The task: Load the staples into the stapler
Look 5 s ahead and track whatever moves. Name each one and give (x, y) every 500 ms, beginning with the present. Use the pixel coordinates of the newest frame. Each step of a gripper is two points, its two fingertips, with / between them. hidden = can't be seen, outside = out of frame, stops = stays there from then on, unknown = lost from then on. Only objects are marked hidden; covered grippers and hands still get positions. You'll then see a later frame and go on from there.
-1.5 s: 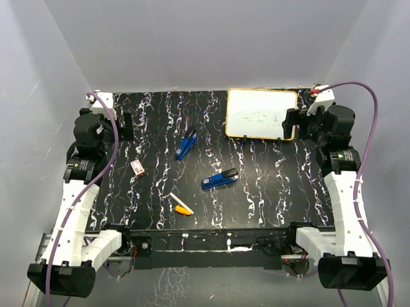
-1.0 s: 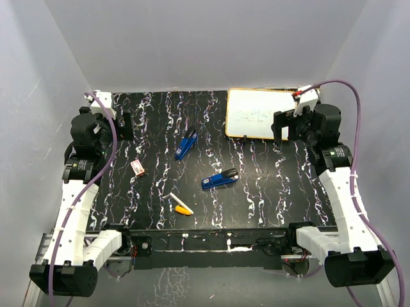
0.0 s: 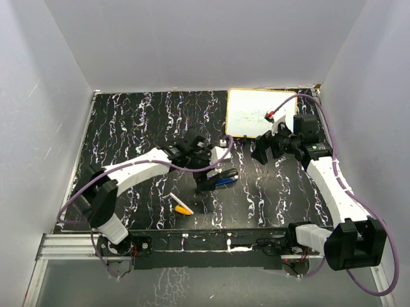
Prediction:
blue stapler: (220, 179) (220, 179) (220, 178) (220, 167) (219, 160) (222, 163) (229, 168) (225, 167) (222, 165) (225, 161) (227, 159)
robot's left gripper: (211, 169)/(215, 189) (224, 167)/(228, 183) (230, 172)/(231, 177) (222, 151)/(223, 157) (224, 154)/(224, 159) (221, 154)/(221, 160) (212, 159)/(211, 165) (202, 159)/(201, 165) (192, 159)/(192, 165) (186, 164)/(186, 174) (183, 160)/(186, 172)
robot's right gripper: (251, 154)/(267, 142) (267, 146)/(287, 140) (267, 148)/(286, 142) (238, 171)/(246, 156) (224, 165)/(228, 152) (234, 165)/(237, 158) (244, 175)/(246, 168) (245, 176)/(247, 169) (244, 172)/(245, 165) (251, 170)/(252, 163) (253, 170)/(255, 163)

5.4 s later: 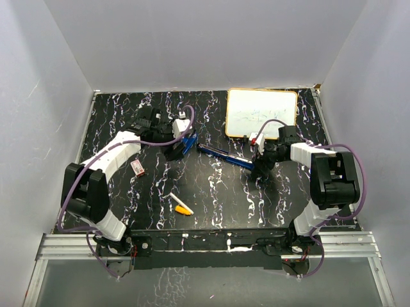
blue stapler: (186, 143) (186, 143) (186, 143) (186, 143) (185, 145) (186, 144) (195, 162) (200, 168) stops
robot's left gripper: (179, 142)/(184, 156) (174, 135)/(186, 147) (184, 132)/(195, 139) (188, 132)/(193, 135) (188, 136)/(191, 139) (185, 135)/(187, 141) (196, 155)/(197, 161) (194, 160)/(194, 166) (181, 164)/(181, 170) (173, 166)/(173, 172) (166, 151)/(168, 171)
robot's right gripper: (252, 173)/(257, 161) (259, 177)/(269, 163) (254, 167)/(265, 155) (253, 169)/(264, 157) (242, 159)/(252, 145) (211, 155)/(216, 139) (200, 164)/(202, 151) (216, 172)/(218, 164) (230, 180)/(231, 173) (229, 176)/(230, 169) (229, 179)/(231, 169)

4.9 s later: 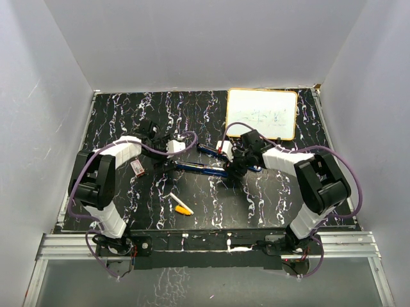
blue stapler: (229, 158) (229, 158) (229, 158) (229, 158) (229, 158) (229, 158) (223, 157) (215, 151) stops
blue stapler: (200, 169) (198, 170) (195, 170) (194, 164) stops
robot's left gripper: (167, 153)/(169, 172) (156, 136)/(164, 156) (149, 130)/(161, 150) (146, 130)/(159, 150) (144, 128)/(160, 146) (144, 128)/(161, 145) (143, 127)/(159, 144) (132, 128)/(151, 143) (123, 136)/(143, 149) (124, 150)/(141, 162) (129, 159)/(145, 165)
robot's right gripper: (229, 178)/(231, 169) (222, 187)/(224, 178) (213, 180)/(217, 175) (207, 180)/(216, 172) (225, 164)/(237, 149) (249, 171)/(257, 160) (247, 168)/(249, 166) (228, 166)/(230, 164) (227, 164)/(230, 162) (228, 173)/(238, 165) (225, 166)/(236, 155)

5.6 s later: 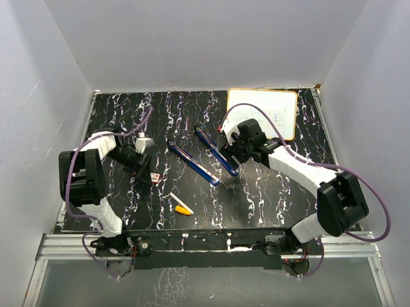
red and white staple box: (152, 177) (162, 178) (162, 178) (162, 178) (164, 179) (165, 179) (166, 180) (166, 180) (177, 182) (185, 185) (185, 185)
robot's left gripper: (142, 179)/(152, 183) (142, 172)/(151, 188) (152, 170)/(155, 186) (156, 176)/(158, 186) (159, 178)/(160, 185) (160, 176)/(162, 183) (160, 177)/(162, 185) (161, 178)/(162, 185) (168, 176)/(169, 183) (184, 181)/(183, 192) (165, 159)/(170, 176)
robot's right gripper: (228, 162)/(239, 150) (229, 163)/(240, 150) (232, 158)/(243, 146) (223, 158)/(233, 146) (192, 167)/(197, 158) (177, 177)/(182, 172) (171, 178)/(174, 175) (173, 181)/(177, 175) (199, 165)/(202, 152) (223, 168)/(230, 154) (213, 178)/(219, 160)

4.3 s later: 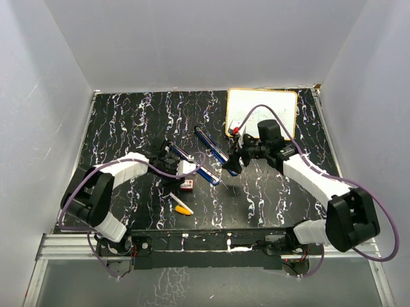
robot's left gripper: (181, 181)/(180, 189) (180, 169)/(181, 188) (150, 161)/(159, 169) (161, 171)/(167, 170) (168, 185)/(172, 181) (173, 182)/(177, 178) (175, 183)/(178, 180) (175, 183)/(178, 181) (179, 184)/(181, 181) stops
robot's right gripper: (221, 166)/(227, 152) (221, 171)/(228, 154) (197, 190)/(199, 171) (189, 192)/(191, 175) (187, 189)/(189, 178) (185, 190)/(187, 180) (184, 188)/(186, 179) stops

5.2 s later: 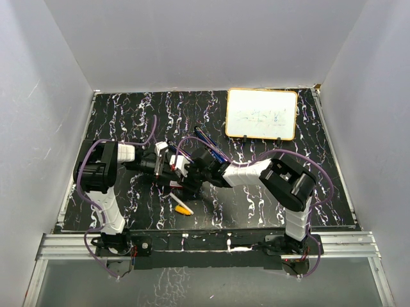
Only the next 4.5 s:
robot's left gripper: (176, 185)/(180, 180) (173, 184)/(177, 178) (170, 183)/(174, 176) (158, 170)/(166, 168) (150, 152)/(159, 162) (171, 166)/(173, 183) (180, 171)/(179, 188) (180, 176)/(178, 189) (179, 178)/(178, 190) (183, 183)/(182, 194)
robot's right gripper: (184, 187)/(186, 177) (184, 187)/(186, 179) (184, 187)/(186, 179) (186, 189)/(188, 177) (189, 187)/(191, 172) (204, 185)/(207, 172) (208, 184)/(211, 173) (205, 187)/(208, 180) (208, 188)/(211, 182) (209, 178)/(213, 173)

